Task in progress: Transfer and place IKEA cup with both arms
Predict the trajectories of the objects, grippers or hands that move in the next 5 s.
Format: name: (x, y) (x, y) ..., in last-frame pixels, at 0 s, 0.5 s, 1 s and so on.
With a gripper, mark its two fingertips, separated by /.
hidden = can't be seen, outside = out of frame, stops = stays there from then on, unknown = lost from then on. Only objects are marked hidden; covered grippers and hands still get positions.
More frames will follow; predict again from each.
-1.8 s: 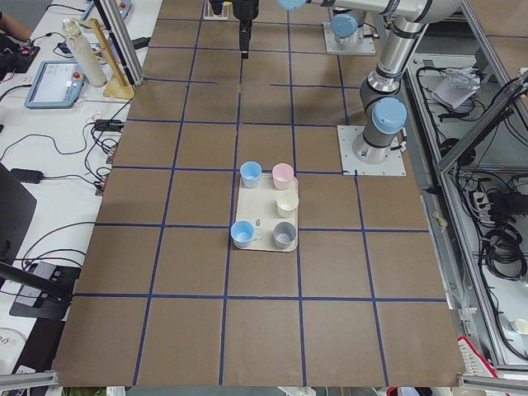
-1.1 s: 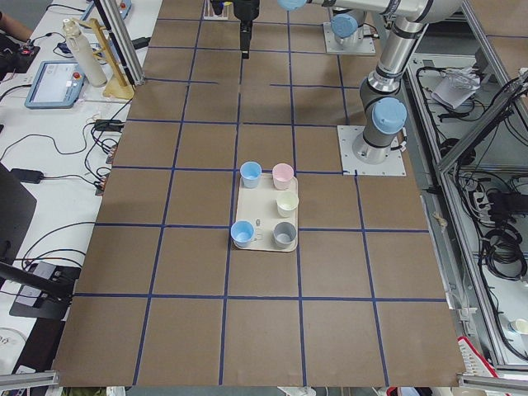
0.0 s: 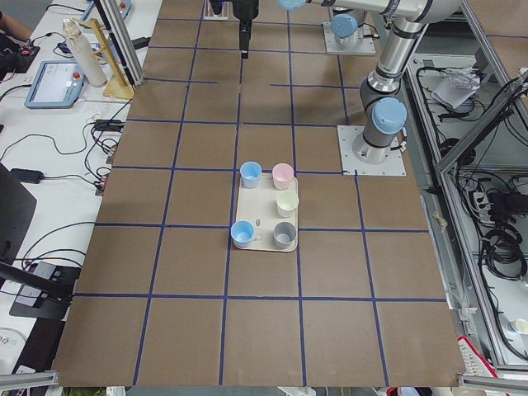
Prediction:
yellow cup: hidden hidden hidden hidden (242, 7) (248, 6) (254, 5) stops
robot's left gripper: (245, 58)/(247, 41) (246, 55)/(247, 38) (246, 53)/(248, 37) (246, 50)/(247, 33) (254, 50)/(253, 26) (256, 54)/(252, 26) (253, 47)/(245, 22) (260, 40)/(252, 15) (264, 38)/(257, 13) (262, 36)/(255, 11) (260, 33)/(253, 9)
robot's right gripper: outside outside outside outside (243, 3)/(244, 1) outside/(252, 3) outside/(256, 5) outside/(254, 9) stops

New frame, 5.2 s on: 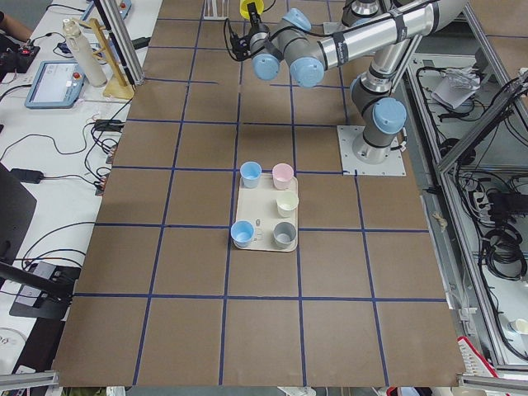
yellow cup: (252, 8) (251, 8) (251, 8) (251, 8) (252, 8) (252, 6) hidden hidden hidden (253, 137) (250, 173)
robot's left gripper: (259, 30)/(252, 7) (257, 25)/(251, 5) (255, 22)/(251, 9) (253, 15)/(253, 14) (253, 13)/(253, 13) (253, 13)/(253, 12) (254, 13)/(254, 13) (259, 40)/(259, 39) (258, 99)/(258, 99) (251, 150)/(251, 150) (246, 194)/(246, 194)
robot's right gripper: outside/(254, 10) outside/(254, 11) outside/(254, 11) outside/(255, 12) outside/(255, 12) outside/(249, 8) outside outside outside outside outside

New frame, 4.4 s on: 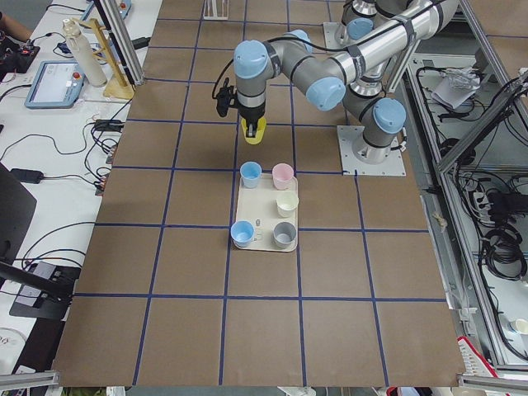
yellow cup: (253, 130) (251, 165) (248, 198) stops
robot's left gripper: (253, 137)/(253, 137) (247, 188)/(247, 188) (244, 205)/(245, 205) (246, 208)/(246, 207) (246, 209)/(246, 208) (243, 213)/(249, 197) (238, 179)/(243, 159) (242, 108)/(244, 89) (248, 65)/(249, 50) (248, 60)/(248, 44) (247, 62)/(246, 45)

